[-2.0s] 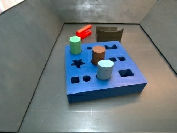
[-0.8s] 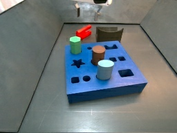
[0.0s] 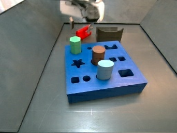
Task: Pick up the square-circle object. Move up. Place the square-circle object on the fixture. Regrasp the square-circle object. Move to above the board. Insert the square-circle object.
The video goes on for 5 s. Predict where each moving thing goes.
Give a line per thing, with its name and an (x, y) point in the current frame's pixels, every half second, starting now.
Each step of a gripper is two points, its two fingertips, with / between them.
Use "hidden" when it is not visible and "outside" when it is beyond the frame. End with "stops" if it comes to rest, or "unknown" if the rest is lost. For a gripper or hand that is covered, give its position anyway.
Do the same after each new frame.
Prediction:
red square-circle peg: (84, 32) (84, 32) (82, 32) (81, 32) (81, 31) (80, 23) (80, 13) (79, 1) (84, 6) (93, 8) (100, 10)
gripper: (88, 34)/(74, 30) (87, 38)/(73, 34) (84, 37)/(77, 35) (83, 37)/(77, 35) (83, 36)/(77, 34) (82, 27)/(76, 25) (82, 16)/(75, 15) (82, 4)/(74, 3) (89, 8)/(81, 8) (97, 12)/(89, 11) (104, 13)/(96, 13)

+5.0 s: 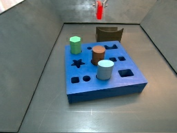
red square-circle peg: (100, 10) (108, 2) (111, 4) (111, 8) (110, 15) (110, 22) (109, 26) stops
gripper: (104, 13)/(96, 13) (114, 4)/(105, 5) (117, 3)/(108, 4) (116, 8)/(108, 9) (115, 24)/(107, 23) (115, 27)/(107, 27) (120, 26)/(103, 25) (123, 12)/(105, 12) (126, 2)/(107, 0) (127, 1)/outside (126, 2)/outside

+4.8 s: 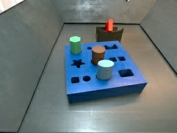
red square-circle peg: (109, 26) (109, 26) (109, 26) (109, 26) (109, 26) (109, 26) (109, 26) (109, 26) (110, 24) (114, 14) (118, 5)
gripper: (127, 1)/outside (126, 1)/outside outside outside outside (120, 8)/(102, 7) (118, 20)/(101, 21) (117, 29)/(101, 29) (117, 29)/(101, 30) (116, 22)/(109, 23) (122, 7)/(114, 8)

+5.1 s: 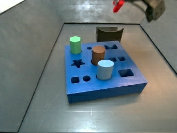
red square-circle peg: (119, 3) hidden hidden hidden hidden (89, 2) (87, 7) (84, 12) (82, 17) (80, 23) (79, 42)
gripper: (123, 4)/(115, 4) outside outside outside outside outside outside (95, 3)/(80, 1) (89, 12)/(74, 9) (85, 22)/(75, 17) (79, 45)/(76, 37)

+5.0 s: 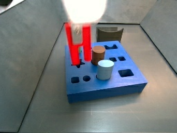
red square-circle peg: (79, 42) (76, 57) (80, 59) (80, 61) (80, 64) (78, 65) (77, 66) (77, 67) (77, 66) (81, 69) (81, 76)
gripper: (79, 45)/(76, 37) (76, 57)/(73, 48) (79, 60)/(77, 52) (78, 62)/(76, 53) (78, 65)/(77, 56) (77, 65)/(76, 57) (75, 67)/(74, 58) (75, 67)/(74, 58) (76, 67)/(74, 58) (79, 68)/(78, 59) (80, 75)/(79, 67)

